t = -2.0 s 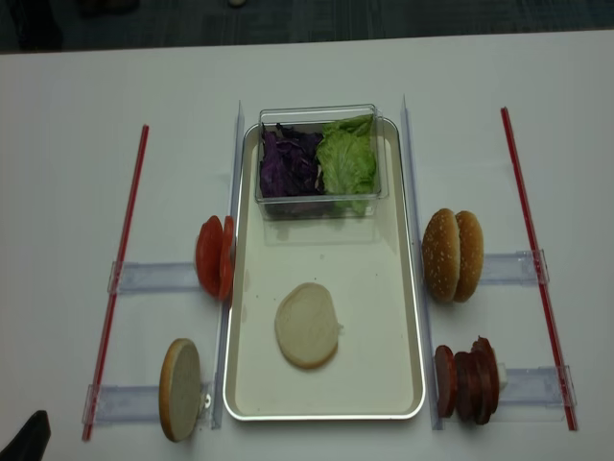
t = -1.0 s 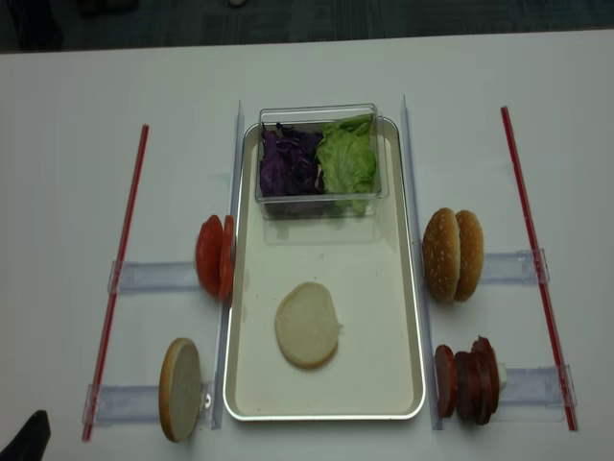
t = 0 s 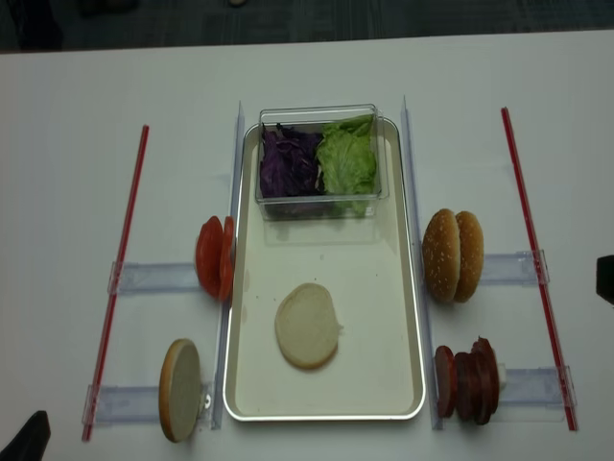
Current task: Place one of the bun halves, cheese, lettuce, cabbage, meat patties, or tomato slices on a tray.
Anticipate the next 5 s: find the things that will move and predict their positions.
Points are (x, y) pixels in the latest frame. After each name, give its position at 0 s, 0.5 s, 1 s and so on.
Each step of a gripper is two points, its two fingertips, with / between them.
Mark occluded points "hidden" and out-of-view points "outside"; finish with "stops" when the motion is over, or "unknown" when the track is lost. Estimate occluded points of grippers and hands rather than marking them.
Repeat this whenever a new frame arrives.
right gripper: (598, 293)/(612, 288) (557, 192)/(591, 182) (474, 115)/(513, 102) (398, 101)/(447, 90) (366, 93)/(412, 85) (347, 94)/(388, 87) (332, 112)/(369, 105) (326, 133)/(357, 126) (329, 146)/(359, 139) (332, 160)/(361, 151) (337, 171)/(360, 163)

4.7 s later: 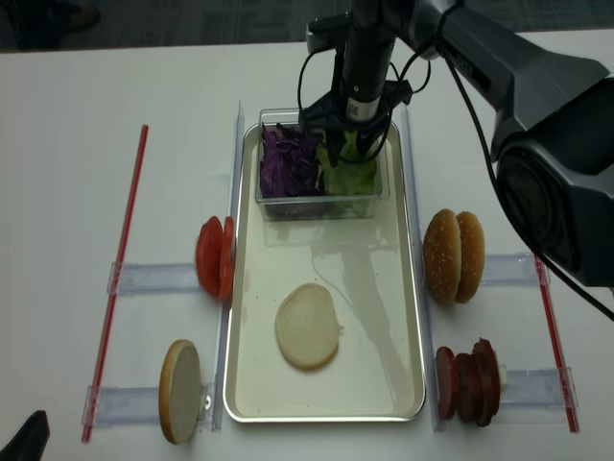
green lettuce leaf: (346, 161) (347, 165) (349, 168) (348, 163) (347, 155) (344, 142) (343, 134) (340, 142) (307, 159) (315, 252) (313, 307)
right gripper: (334, 167)/(362, 158) (339, 174)/(358, 168) (345, 175)/(353, 172) (346, 168)/(352, 166) (344, 156)/(350, 154) (341, 142)/(347, 140) (340, 132)/(346, 130) (338, 139)/(344, 137) (305, 153)/(311, 151) (312, 244)/(317, 241) (308, 299)/(314, 296)

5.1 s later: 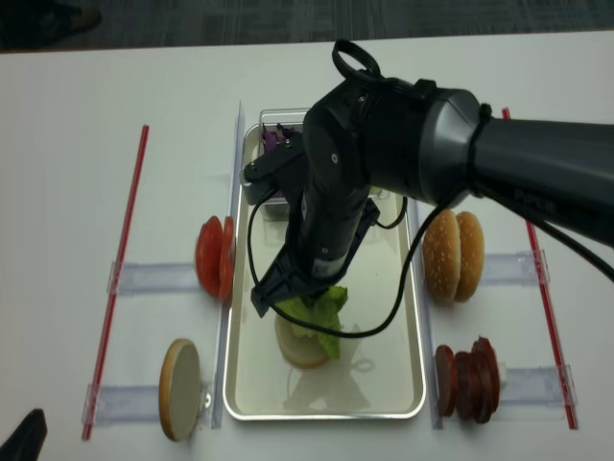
green lettuce leaf: (312, 314) (313, 321) (311, 332) (311, 330) stops
right gripper: (307, 306)/(313, 303) (309, 314)/(315, 311) (305, 328)/(312, 324) (297, 336)/(315, 320) (279, 350)/(322, 311) (269, 340)/(312, 302) (265, 313)/(309, 276) (291, 240)/(336, 213) (381, 138)/(426, 126) (453, 104)/(502, 97) (514, 144)/(563, 138)

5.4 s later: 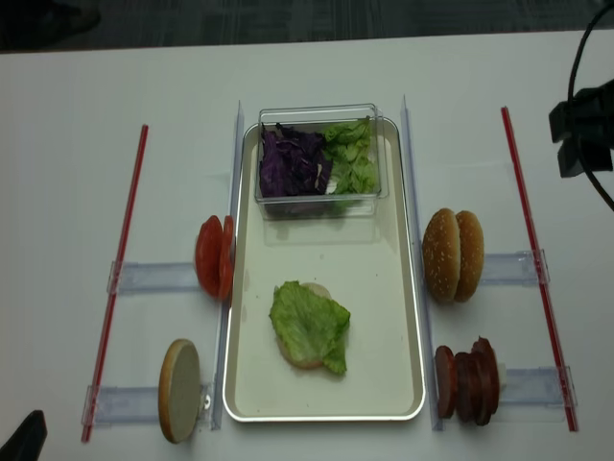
right gripper: (562, 177)/(611, 170) (575, 242)/(612, 239) (588, 308)/(612, 307) (602, 375)/(612, 377) outside outside outside outside outside outside outside

